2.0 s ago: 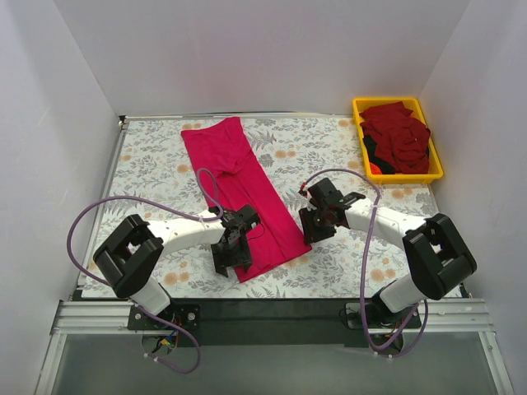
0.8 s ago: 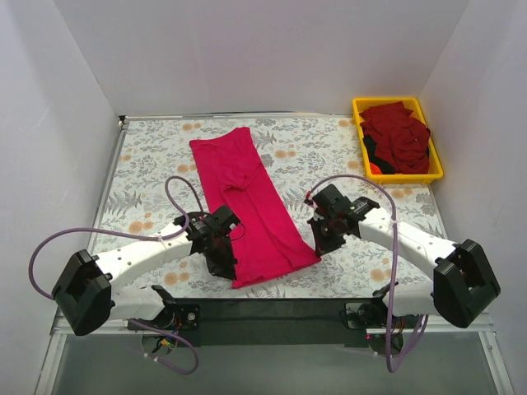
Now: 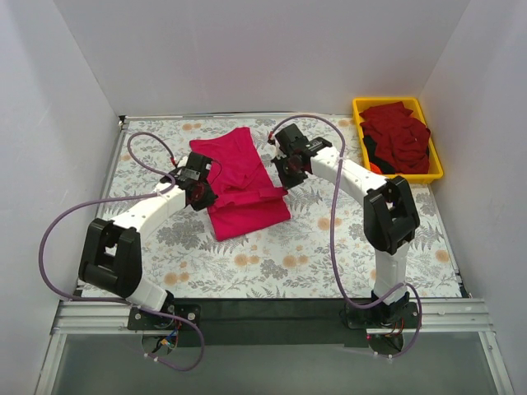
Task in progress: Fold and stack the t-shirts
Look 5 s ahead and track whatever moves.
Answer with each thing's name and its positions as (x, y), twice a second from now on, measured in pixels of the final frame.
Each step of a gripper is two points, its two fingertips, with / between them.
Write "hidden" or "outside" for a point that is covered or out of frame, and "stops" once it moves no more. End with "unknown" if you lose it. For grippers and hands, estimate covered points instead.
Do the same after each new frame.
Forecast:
robot's left gripper: (209, 204)/(211, 203) (208, 206)/(210, 205) (207, 206)/(209, 205) (196, 205)/(218, 192) (205, 219)/(227, 200) (203, 217)/(224, 197) (203, 216)/(224, 196) (204, 216)/(224, 195) (206, 211)/(222, 194) (202, 211)/(218, 197) (210, 198)/(238, 203)
robot's right gripper: (284, 189)/(286, 188) (279, 181)/(281, 180) (277, 181)/(278, 180) (272, 182)/(281, 179) (262, 191)/(279, 192) (257, 189)/(273, 195) (249, 178)/(263, 184) (251, 167)/(266, 170) (269, 186)/(284, 185) (278, 201)/(293, 198) (286, 216)/(301, 211)

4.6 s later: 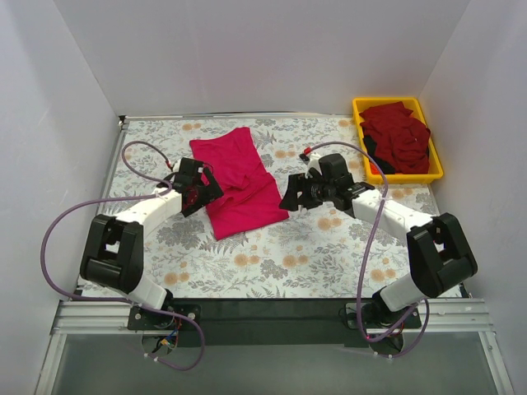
magenta t-shirt: (239, 184) (238, 182) (237, 181) (237, 180) (237, 180) (237, 180) (239, 182) (248, 191) (259, 203) (260, 202) (260, 198)
robot's left gripper: (198, 209)/(220, 196) (207, 200)/(234, 208) (203, 195)/(227, 205) (203, 182)/(226, 193) (195, 162)/(218, 172) (194, 171)/(221, 171) (212, 234)/(231, 227) (218, 247)/(229, 242) (219, 243)/(236, 234) (227, 223)/(235, 218) (216, 219)/(234, 210)
robot's right gripper: (280, 205)/(295, 202) (286, 216)/(301, 212) (286, 217)/(301, 212) (287, 219)/(302, 214) (287, 219)/(302, 214) (273, 203)/(281, 201) (265, 209)/(269, 209) (283, 229)/(286, 230) (290, 225)/(295, 225) (287, 200)/(291, 201) (294, 192)/(299, 192)

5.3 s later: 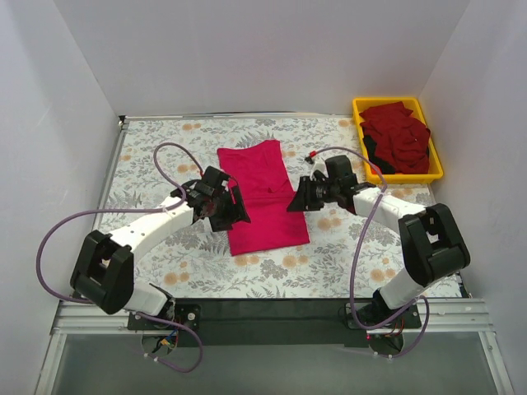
magenta t-shirt: (260, 198) (260, 198) (260, 198) (260, 198) (260, 198) (260, 198) (261, 202) (263, 212) (264, 219) (259, 211) (256, 208)
robot's left gripper: (232, 228)/(249, 221) (230, 257)/(239, 253) (214, 255)/(237, 246) (220, 255)/(236, 248) (229, 254)/(238, 252) (235, 253)/(238, 252) (233, 257)/(236, 256) (238, 288)/(241, 287) (223, 240)/(225, 239) (217, 208)/(220, 206) (213, 200)/(216, 199)
robot's right gripper: (287, 209)/(291, 209) (294, 238)/(299, 238) (301, 227)/(319, 225) (307, 235)/(327, 232) (300, 242)/(316, 239) (300, 241)/(308, 240) (304, 247)/(306, 246) (321, 270)/(323, 270) (299, 213)/(301, 212) (287, 187)/(288, 186) (282, 183)/(283, 182)

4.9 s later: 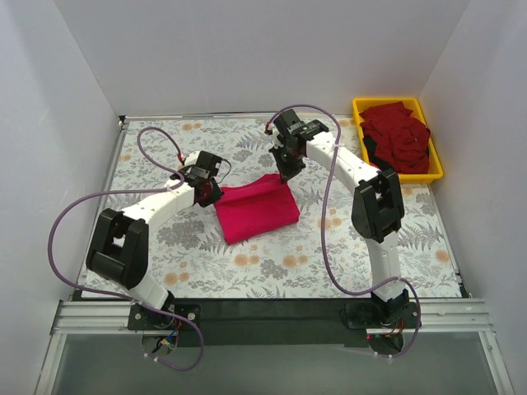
magenta t-shirt: (256, 208) (256, 208) (256, 208) (255, 206) (254, 205) (254, 205) (255, 206) (255, 206) (255, 206) (255, 206) (273, 208)
robot's left gripper: (213, 200)/(215, 198) (206, 199)/(222, 192) (215, 192)/(230, 187) (222, 189)/(237, 185) (231, 191)/(248, 183) (233, 234)/(237, 230) (223, 199)/(235, 192) (220, 191)/(228, 185) (209, 186)/(228, 174) (173, 198)/(199, 185) (173, 209)/(199, 197)
robot's right gripper: (282, 182)/(284, 181) (277, 182)/(288, 179) (270, 176)/(278, 173) (279, 208)/(285, 208) (273, 195)/(278, 195) (282, 218)/(285, 219) (277, 177)/(280, 177) (270, 176)/(273, 177) (285, 170)/(294, 173) (284, 203)/(299, 201) (279, 205)/(286, 203)

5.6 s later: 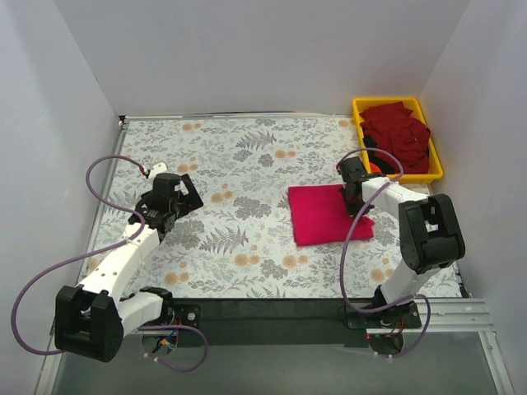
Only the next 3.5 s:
magenta t-shirt: (328, 214) (372, 221) (392, 221) (396, 220) stops
robot's left gripper: (171, 210)/(196, 198) (170, 208)/(196, 196) (171, 210)/(196, 198) (171, 210)/(197, 198) (171, 210)/(197, 198) (145, 169)/(174, 150) (94, 204)/(121, 188) (125, 198)/(151, 181)
robot's right gripper: (358, 216)/(360, 215) (403, 230)/(405, 229) (427, 220)/(429, 219) (432, 222)/(439, 220) (432, 191)/(455, 193) (406, 155)/(448, 167) (409, 177)/(455, 180) (403, 180)/(450, 180)

